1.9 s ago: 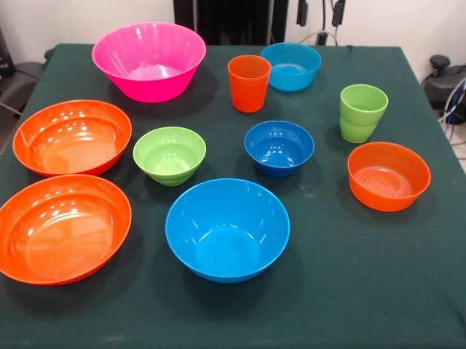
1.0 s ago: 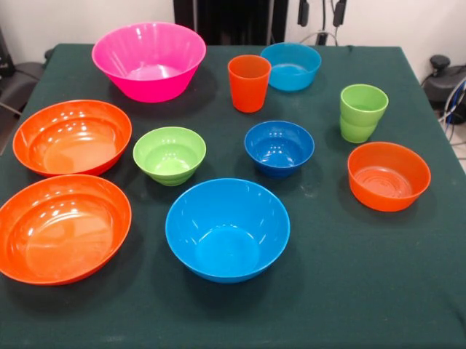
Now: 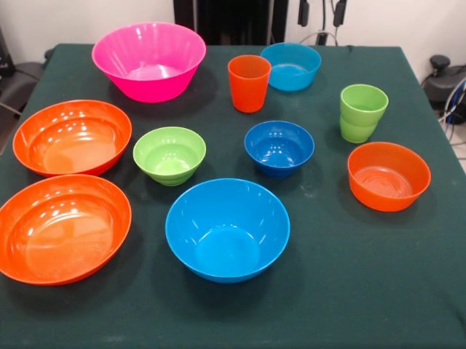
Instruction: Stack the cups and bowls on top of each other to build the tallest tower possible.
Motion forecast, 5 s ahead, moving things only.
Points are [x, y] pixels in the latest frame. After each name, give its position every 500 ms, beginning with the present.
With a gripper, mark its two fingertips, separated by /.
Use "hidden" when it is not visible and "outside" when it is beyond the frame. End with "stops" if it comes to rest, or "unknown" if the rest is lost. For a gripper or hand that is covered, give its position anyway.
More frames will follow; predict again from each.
gripper: [338, 24]/[312, 24] [338, 24]/[312, 23] [339, 23]/[313, 23] [341, 18]/[315, 18] [343, 16]/[317, 16] [335, 17]/[309, 17] [268, 26]/[242, 25] [219, 35]/[194, 35] [227, 45]/[204, 47] [262, 56]/[240, 60] [279, 59]/[257, 64]

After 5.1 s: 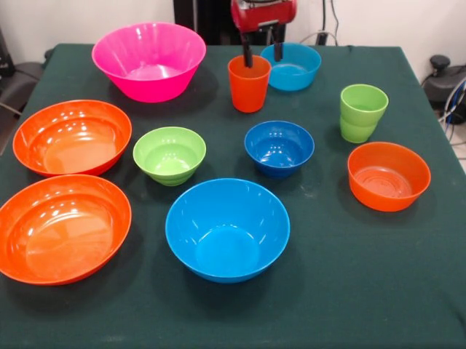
gripper: [278, 59]/[256, 64] [242, 63]/[219, 66] [224, 67]/[201, 70] [224, 72]/[201, 76] [221, 77]/[198, 80] [200, 59]/[174, 62] [193, 45]/[165, 46] [199, 45]/[171, 48] [208, 51]/[182, 54] [220, 56]/[194, 60] [225, 61]/[201, 66]

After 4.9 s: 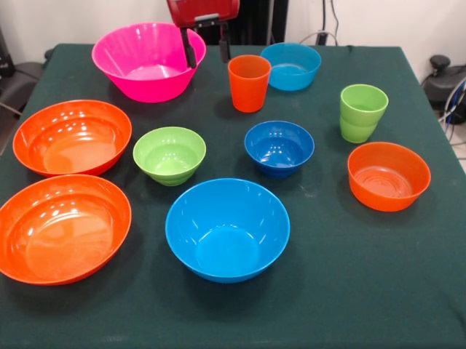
gripper: [225, 60]/[200, 64] [225, 65]/[200, 69] [224, 65]/[199, 70] [224, 66]/[199, 71] [215, 66]/[190, 70] [168, 45]/[142, 46] [138, 31]/[111, 32] [144, 33]/[117, 34] [161, 50]/[135, 53] [186, 67]/[163, 72] [204, 77]/[181, 84]

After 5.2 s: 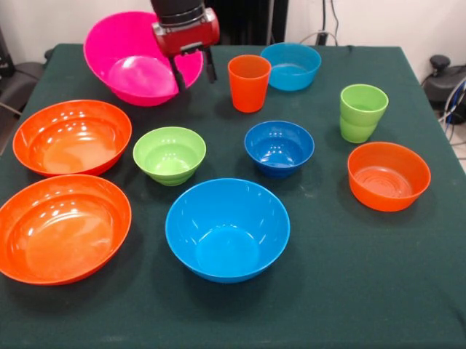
large pink bowl: [143, 58] [130, 65] [130, 65] [130, 65] [130, 65] [130, 65] [130, 65] [130, 65] [136, 62] [164, 57] [163, 57]
gripper: [212, 81]/[190, 88] [227, 83]/[206, 90] [226, 83]/[205, 90] [215, 80]/[193, 86] [184, 61]/[160, 65] [171, 52]/[146, 54] [175, 50]/[150, 52] [174, 55]/[151, 57] [176, 82]/[154, 85] [183, 95]/[162, 98] [183, 95]/[162, 99]

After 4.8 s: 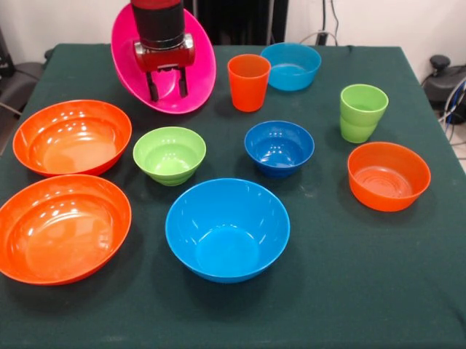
large pink bowl: [163, 57] [163, 57] [150, 60] [142, 62] stops
gripper: [183, 95]/[162, 99] [183, 95]/[161, 98] [174, 50]/[150, 52] [169, 6]/[142, 7] [175, 3]/[148, 3] [207, 10]/[181, 13] [231, 15]/[206, 19] [231, 15]/[207, 18] [222, 17]/[198, 19] [219, 23]/[196, 25] [224, 33]/[202, 35]

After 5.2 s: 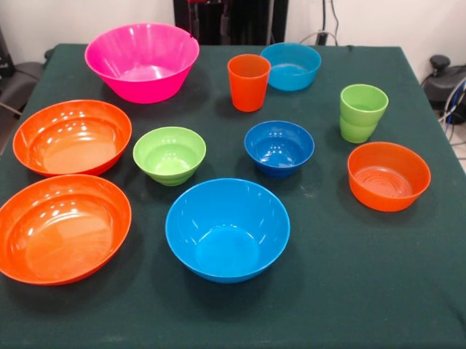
large pink bowl: [142, 62] [142, 62] [142, 62] [142, 62] [142, 62] [142, 62] [142, 62] [150, 52] [154, 49] [153, 51] [145, 57]
gripper: [223, 36]/[201, 38] [217, 39]/[195, 40] [207, 37]/[185, 37] [202, 42]/[180, 42] [207, 50]/[185, 51] [208, 52]/[188, 54] [213, 55]/[192, 57] [217, 64]/[197, 66] [219, 67]/[199, 69] [209, 68]/[198, 68] [200, 66]/[195, 66]

